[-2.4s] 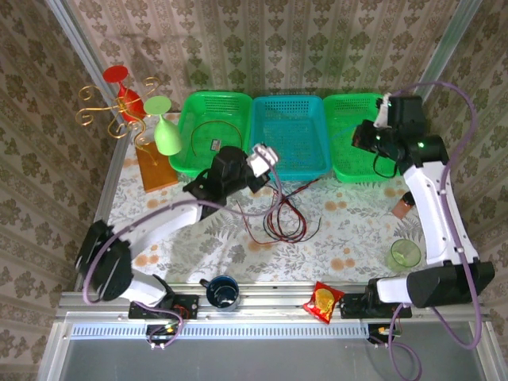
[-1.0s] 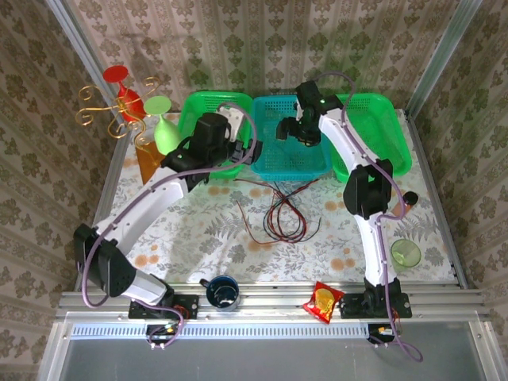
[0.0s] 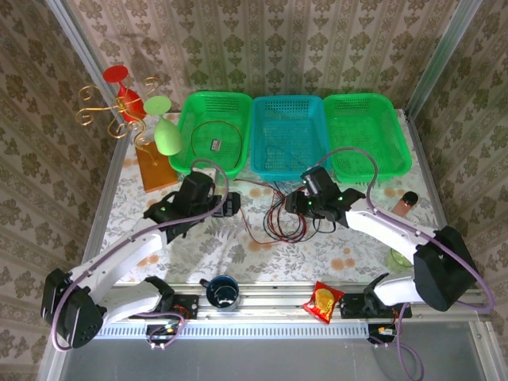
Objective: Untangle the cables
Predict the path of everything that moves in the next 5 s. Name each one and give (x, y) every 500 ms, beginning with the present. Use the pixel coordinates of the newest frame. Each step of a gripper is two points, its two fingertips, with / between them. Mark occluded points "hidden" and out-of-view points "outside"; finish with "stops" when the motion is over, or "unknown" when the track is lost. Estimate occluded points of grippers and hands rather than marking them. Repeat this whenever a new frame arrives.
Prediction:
red cable: (282, 205) (282, 205) (282, 205) (282, 205) (280, 204) (278, 203) (279, 196) (281, 191) (283, 188) stops
robot's left gripper: (208, 198)/(235, 199) (201, 205)/(224, 203) (200, 205)/(224, 203) (200, 205)/(223, 203) (198, 206)/(221, 204) (213, 199)/(236, 199) (224, 190)/(246, 191) (225, 190)/(247, 191) (235, 183)/(257, 196) (251, 184)/(261, 212) (258, 164)/(270, 188)
robot's right gripper: (289, 204)/(300, 206) (276, 202)/(283, 204) (272, 196)/(276, 198) (270, 196)/(273, 197) (274, 194)/(274, 194) (281, 185)/(281, 185) (283, 165)/(284, 165) (287, 136)/(287, 136) (287, 124)/(288, 124) stops

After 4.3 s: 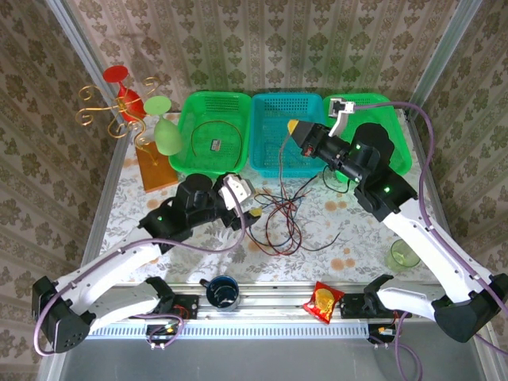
red cable: (286, 187) (286, 187) (286, 187) (282, 165) (276, 155) (275, 155) (273, 155) (270, 154) (261, 151) (259, 149) (242, 150)
black cable: (279, 208) (279, 208) (279, 206) (275, 202) (275, 197) (274, 197) (273, 197) (273, 196) (276, 189) (327, 152) (351, 151)
robot's left gripper: (244, 182)/(259, 208) (258, 178)/(267, 206) (277, 160)/(286, 176) (286, 155)/(286, 156) (276, 145)/(276, 145) (271, 145)/(272, 145) (272, 146)/(272, 146) (272, 146)/(272, 146) (254, 137)/(255, 137) (241, 135)/(241, 135) (210, 136)/(211, 136)
robot's right gripper: (291, 122)/(291, 123) (292, 122)/(292, 122) (291, 124)/(291, 124) (293, 133)/(313, 131) (297, 186)/(321, 158) (273, 203)/(277, 179) (259, 193)/(256, 176) (258, 181)/(257, 176) (286, 168)/(287, 168) (346, 138)/(347, 138) (382, 144)/(383, 144)

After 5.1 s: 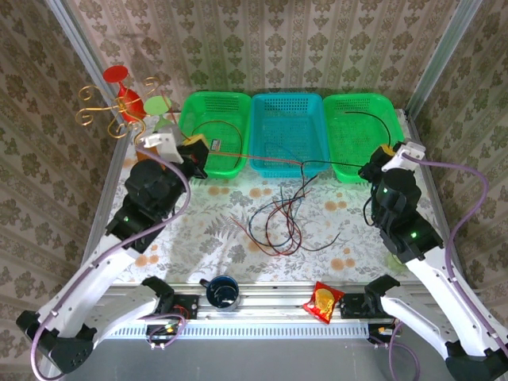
red cable: (238, 151) (156, 155) (185, 131) (206, 103) (209, 76) (214, 100) (214, 144) stops
black cable: (355, 152) (389, 159) (388, 158) (384, 147) (380, 127) (384, 117) (381, 105) (384, 84) (383, 75) (376, 98) (364, 144)
robot's left gripper: (202, 136)/(202, 136) (160, 138)/(160, 138) (176, 118)/(177, 118) (203, 64)/(204, 64) (193, 32)/(193, 32) (219, 90)/(219, 90) (225, 146)/(225, 146) (212, 132)/(229, 132) (227, 115)/(246, 117) (227, 134)/(246, 136) (226, 139)/(245, 141)
robot's right gripper: (385, 146)/(386, 146) (403, 152)/(404, 153) (405, 152)/(406, 153) (409, 137)/(410, 137) (403, 110)/(404, 111) (407, 99)/(409, 99) (411, 84)/(412, 84) (409, 64)/(410, 64) (409, 41)/(410, 41) (397, 64)/(398, 65) (369, 119)/(370, 119)

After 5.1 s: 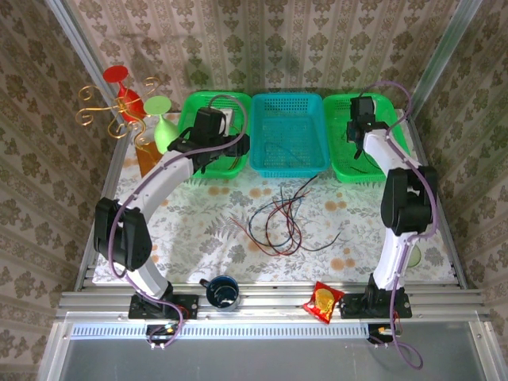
black cable: (271, 222) (271, 222) (271, 222) (271, 222) (271, 222) (271, 222) (271, 221) (272, 212) (273, 197) (274, 183) (274, 181)
blue cable: (277, 216) (277, 216) (277, 216) (277, 216) (277, 216) (277, 215) (277, 215) (277, 209) (277, 200) (277, 190) (277, 189)
robot's left gripper: (226, 141)/(245, 142) (231, 147)/(249, 149) (234, 152)/(254, 155) (241, 168)/(261, 173) (247, 195)/(262, 200) (250, 209)/(258, 214) (256, 212)/(258, 214) (259, 198)/(259, 198) (259, 181)/(259, 181) (259, 166)/(259, 166) (261, 165)/(261, 165)
robot's right gripper: (366, 131)/(367, 131) (359, 144)/(363, 144) (351, 129)/(379, 132) (359, 106)/(389, 111) (336, 167)/(362, 175) (336, 176)/(362, 185) (336, 179)/(362, 188) (335, 181)/(360, 191) (330, 171)/(349, 181) (319, 154)/(327, 162) (309, 141)/(315, 148)

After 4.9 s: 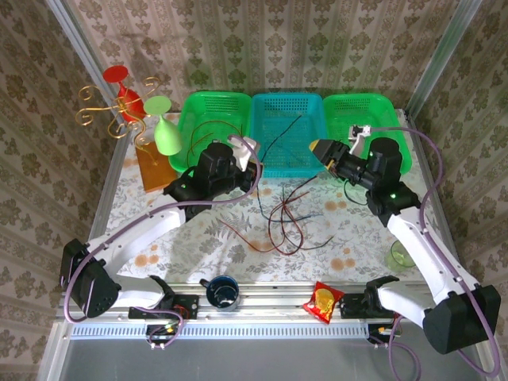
black cable: (274, 181) (275, 181) (276, 181) (276, 182) (276, 190) (275, 196) (274, 198) (274, 198) (274, 198) (272, 199) (270, 199)
blue cable: (277, 189) (278, 189) (279, 189) (279, 190) (277, 195) (277, 198) (276, 199) (276, 199) (276, 199) (274, 199) (271, 199)
robot's left gripper: (261, 165)/(261, 165) (264, 168)/(264, 168) (266, 168)/(266, 168) (268, 170)/(268, 170) (256, 161)/(265, 164) (272, 145)/(279, 148) (285, 144)/(288, 145) (286, 145)/(289, 146) (287, 145)/(288, 146) (286, 149)/(286, 149) (283, 148)/(283, 148)
robot's right gripper: (311, 145)/(317, 152) (287, 135)/(292, 142) (284, 134)/(287, 138) (282, 135)/(282, 135) (284, 149)/(284, 149) (280, 162)/(281, 162) (278, 168)/(279, 168) (277, 167)/(277, 167) (276, 167)/(277, 167) (272, 170)/(280, 167) (282, 157)/(287, 157)

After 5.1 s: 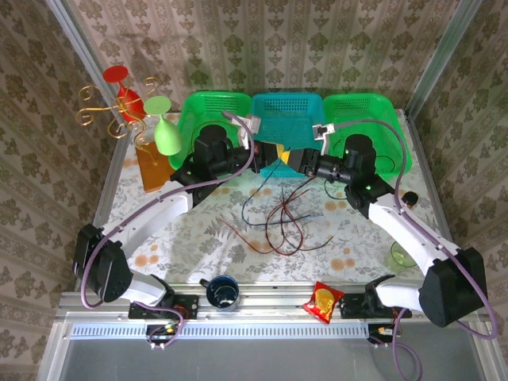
black cable: (269, 199) (269, 200) (283, 184) (306, 151) (309, 129) (322, 125) (331, 127) (340, 135) (338, 143) (353, 158) (403, 190)
blue cable: (271, 199) (270, 199) (279, 184) (283, 155) (262, 131) (250, 126) (229, 133) (210, 142) (188, 151) (166, 173) (121, 185)
red cable: (268, 228) (268, 228) (268, 227) (282, 227) (287, 227) stops
red and black cable: (293, 224) (293, 224) (294, 223) (303, 224) stops
robot's left gripper: (283, 148)/(283, 148) (282, 147)/(282, 147) (274, 131)/(274, 131) (259, 109)/(259, 109) (225, 97)/(225, 97) (191, 98)/(191, 98) (160, 107)/(160, 107) (117, 125)/(117, 125) (98, 139)/(98, 139) (85, 149)/(85, 149) (80, 156)/(80, 156)
robot's right gripper: (282, 155)/(285, 155) (282, 154)/(282, 154) (311, 146)/(311, 146) (352, 127)/(352, 127) (378, 113)/(378, 113) (409, 112)/(410, 113) (432, 119)/(433, 119) (457, 127)/(457, 128) (466, 135)/(467, 135) (473, 142)/(473, 143) (471, 152)/(471, 152)

